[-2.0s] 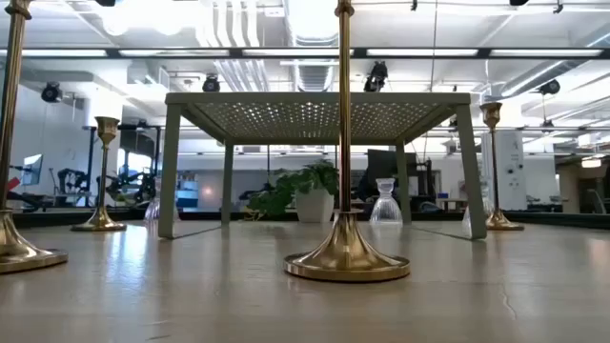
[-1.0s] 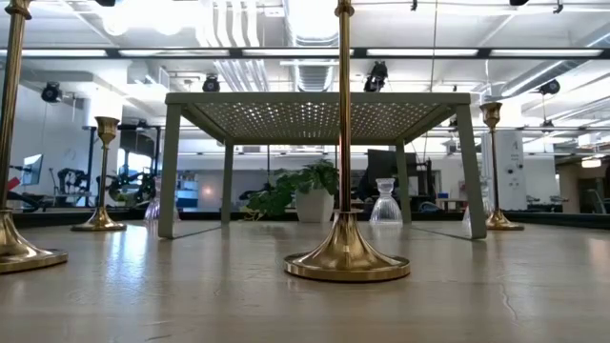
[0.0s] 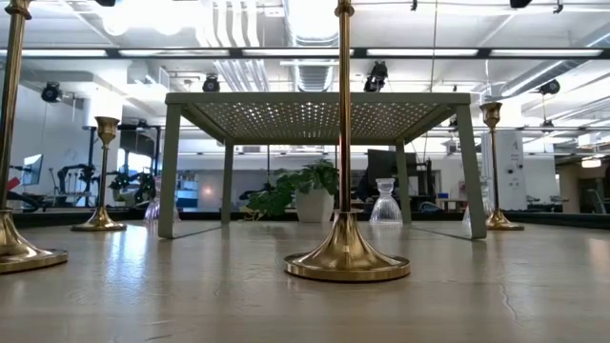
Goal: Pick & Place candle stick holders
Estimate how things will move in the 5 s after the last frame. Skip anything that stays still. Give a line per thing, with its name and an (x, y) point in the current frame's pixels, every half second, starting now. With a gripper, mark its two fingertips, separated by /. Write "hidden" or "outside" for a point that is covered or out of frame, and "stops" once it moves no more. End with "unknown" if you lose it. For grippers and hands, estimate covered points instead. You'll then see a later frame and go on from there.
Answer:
robot's right gripper: outside outside outside outside outside (472, 45)/(473, 46) (464, 23)/(465, 24) (462, 44)/(463, 45) (502, 67)/(502, 67) (508, 86)/(508, 86) (523, 113)/(523, 113)

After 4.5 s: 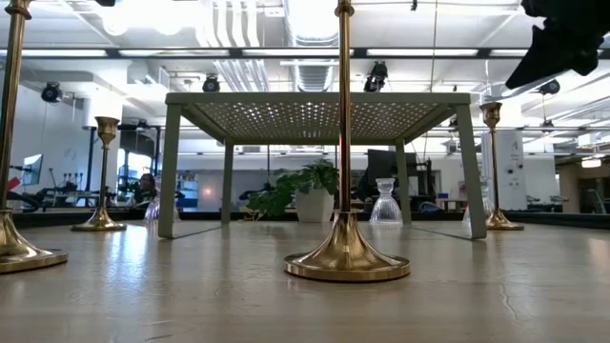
robot's right gripper: (508, 86)/(508, 86) (523, 113)/(523, 113) (533, 148)/(534, 148) (517, 138)/(529, 142) (485, 56)/(496, 61) (445, 1)/(453, 5) (403, 65)/(407, 69) (400, 119)/(403, 121) (406, 147)/(408, 149) (402, 173)/(404, 175) (398, 172)/(402, 175)

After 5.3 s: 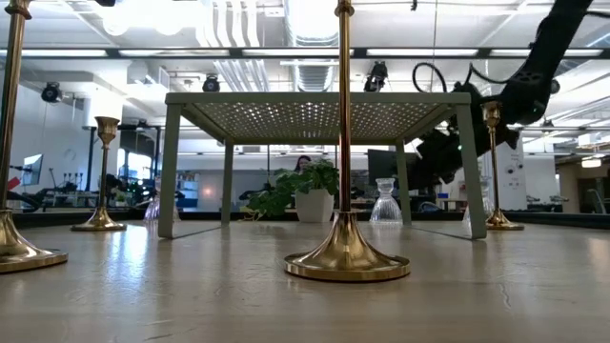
ribbed clear glass candle holder: (386, 202) (386, 201) (385, 201) (385, 199) (394, 179) hidden (396, 75) (388, 56) (383, 43) (379, 43) (370, 45)
robot's right gripper: (396, 187)/(401, 189) (379, 194)/(385, 197) (378, 192)/(382, 194) (379, 192)/(382, 193) (388, 171)/(390, 172) (399, 133)/(401, 134) (400, 87)/(402, 89) (384, 37)/(384, 42) (378, 24)/(377, 30) (375, 29)/(374, 36) (374, 28)/(373, 34)

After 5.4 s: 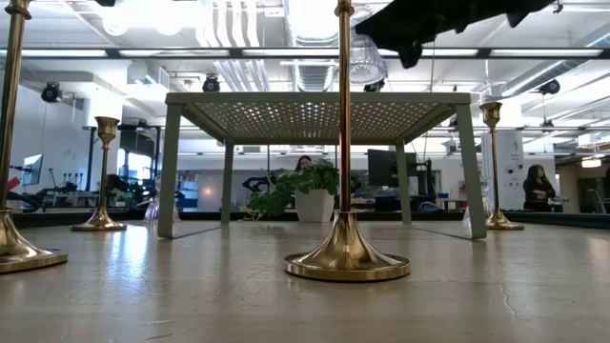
ribbed clear glass candle holder: (362, 47) (363, 48) (388, 59) (396, 68) (393, 69) (380, 65) (343, 58) (326, 57) (317, 60) (315, 70) (316, 74)
robot's right gripper: (356, 34)/(355, 41) (354, 37)/(353, 43) (389, 48)/(388, 53) (393, 66)/(393, 71) (390, 75)/(391, 78) (378, 52)/(377, 58) (338, 48)/(337, 54) (322, 52)/(322, 58) (314, 53)/(313, 58) (312, 63)/(312, 67) (313, 76)/(315, 80)

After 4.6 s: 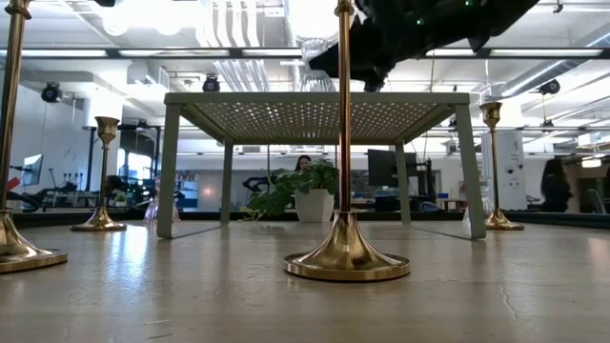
robot's right gripper: (312, 67)/(313, 71) (313, 76)/(315, 80) (314, 69)/(314, 74) (317, 67)/(316, 73) (321, 67)/(320, 83) (342, 20)/(338, 39) (430, 33)/(436, 36) (506, 84)/(517, 81) (511, 79)/(524, 78) (493, 92)/(497, 93) (506, 127)/(510, 128)

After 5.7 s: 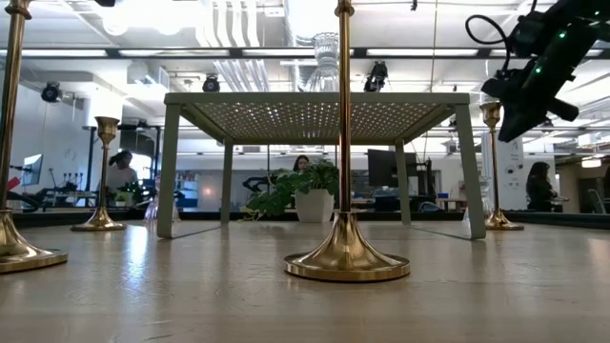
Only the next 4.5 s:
robot's right gripper: (501, 139)/(504, 140) (496, 114)/(497, 115) (453, 95)/(453, 96) (459, 109)/(459, 109) (494, 116)/(494, 116) (512, 130)/(512, 130) (522, 143)/(522, 143) (524, 177)/(524, 177) (514, 187)/(514, 187) (500, 191)/(500, 191)

